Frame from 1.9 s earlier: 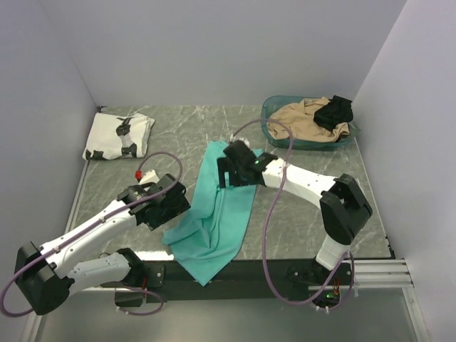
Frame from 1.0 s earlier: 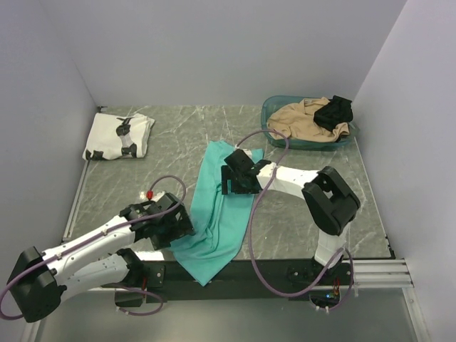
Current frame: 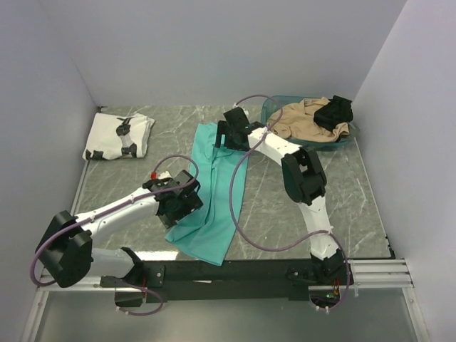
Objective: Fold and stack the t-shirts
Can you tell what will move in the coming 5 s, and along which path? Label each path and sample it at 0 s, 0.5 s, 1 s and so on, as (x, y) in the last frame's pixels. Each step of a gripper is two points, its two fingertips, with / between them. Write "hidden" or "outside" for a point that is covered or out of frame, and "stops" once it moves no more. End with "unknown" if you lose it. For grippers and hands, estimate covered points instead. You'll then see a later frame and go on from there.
teal t-shirt: (213, 192) (213, 192) (213, 192) (213, 192) (213, 192) (213, 192) (213, 192) (211, 187) (210, 172) stops
robot's left gripper: (176, 222)/(197, 208) (178, 230)/(199, 216) (181, 241)/(203, 230) (186, 252)/(211, 244) (188, 242)/(214, 235) (186, 179)/(209, 169) (199, 169)/(219, 162) (199, 162)/(218, 154) (201, 146)/(219, 137) (189, 151)/(208, 141) (166, 216)/(185, 202)
robot's right gripper: (218, 147)/(237, 149) (220, 158)/(240, 158) (219, 181)/(238, 181) (214, 184)/(233, 183) (214, 181)/(234, 179) (226, 174)/(246, 174) (230, 168)/(238, 168) (233, 162)/(237, 162) (233, 144)/(238, 144) (224, 137)/(239, 134) (213, 213)/(228, 203)

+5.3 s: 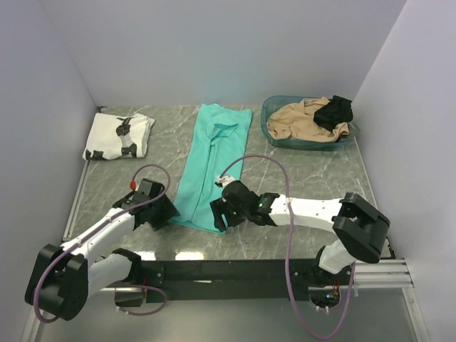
teal t-shirt: (212, 169) (212, 169) (212, 172) (214, 175) (214, 166) (214, 157) (214, 155) (214, 154) (214, 154) (214, 154) (212, 171)
robot's left gripper: (167, 223)/(179, 214) (173, 219)/(174, 218) (174, 225)/(175, 225) (179, 228)/(179, 228) (187, 195)/(187, 195) (191, 164)/(191, 164) (193, 154)/(193, 154) (195, 148)/(195, 148) (186, 150)/(204, 139) (193, 169)/(210, 158) (192, 190)/(209, 178)
robot's right gripper: (215, 225)/(230, 217) (218, 230)/(230, 225) (225, 233)/(226, 233) (226, 237)/(227, 237) (226, 206)/(226, 206) (227, 178)/(227, 178) (232, 164)/(232, 164) (233, 160)/(233, 160) (225, 155)/(242, 155) (213, 172)/(229, 172) (208, 197)/(226, 194)

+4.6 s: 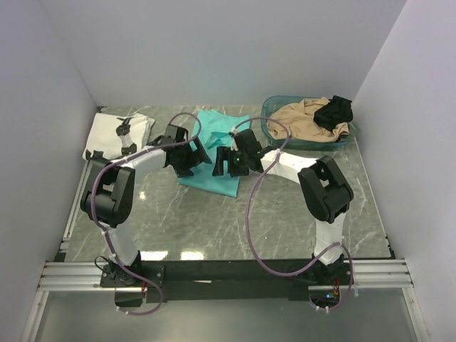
teal t-shirt: (214, 154) (211, 173) (208, 185) (207, 187) (207, 187) (207, 187) (207, 187) (207, 187) (206, 189) (209, 197) (202, 198)
robot's left gripper: (193, 173)/(211, 162) (190, 193)/(208, 182) (175, 215)/(194, 202) (161, 218)/(181, 203) (161, 228)/(179, 212) (161, 228)/(179, 211) (164, 228)/(174, 218) (170, 222)/(171, 222) (168, 222)/(168, 222) (163, 219)/(163, 219) (154, 195)/(154, 195)
robot's right gripper: (213, 175)/(230, 175) (208, 202)/(226, 198) (206, 209)/(226, 203) (174, 165)/(194, 161) (184, 185)/(203, 180) (186, 184)/(205, 179) (205, 204)/(223, 193) (210, 242)/(224, 226) (219, 238)/(222, 233) (209, 250)/(210, 249) (201, 237)/(202, 236)

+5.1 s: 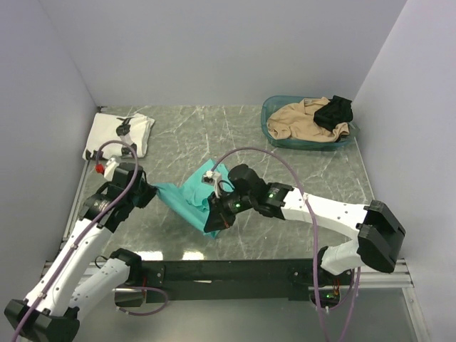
teal t-shirt: (200, 197) (204, 195) (214, 187) (225, 181) (227, 177) (227, 176) (228, 175) (225, 177) (219, 182) stops
robot's left gripper: (156, 189)/(156, 189) (175, 168)/(175, 168) (200, 153)/(200, 153) (228, 148)/(228, 148) (228, 151)/(239, 147) (212, 142)/(233, 133) (196, 167)/(215, 157) (190, 179)/(209, 169) (182, 190)/(204, 180) (174, 182)/(196, 172) (190, 180)/(205, 176)
robot's right gripper: (204, 231)/(205, 230) (218, 214)/(218, 214) (236, 202)/(237, 202) (253, 195)/(254, 196) (256, 184)/(268, 190) (244, 183)/(259, 185) (230, 172)/(245, 175) (229, 167)/(245, 168) (242, 149)/(261, 146) (274, 154)/(297, 160) (288, 159)/(309, 169)

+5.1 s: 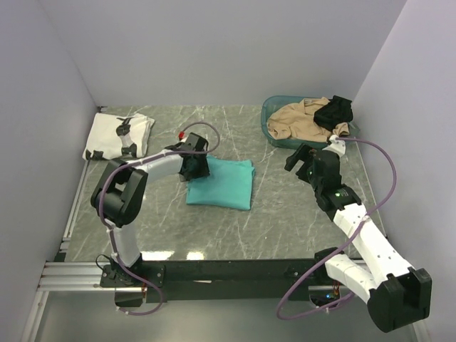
teal t-shirt: (220, 182) (210, 177) (186, 164) (153, 145) (136, 130) (131, 122) (130, 123) (126, 128) (121, 132) stops
robot's left gripper: (191, 180)/(206, 176) (199, 170)/(199, 170) (160, 145)/(160, 145) (136, 126)/(137, 126) (123, 110)/(124, 110) (119, 99)/(120, 100) (117, 100)/(117, 100) (109, 114)/(110, 114) (101, 118)/(102, 118) (99, 122)/(100, 122) (97, 124)/(98, 124)
robot's right gripper: (289, 158)/(309, 169) (293, 160)/(313, 171) (294, 162)/(315, 173) (295, 167)/(316, 177) (296, 169)/(318, 179) (297, 170)/(318, 180) (297, 170)/(318, 181) (298, 170)/(319, 181) (302, 168)/(323, 179) stops

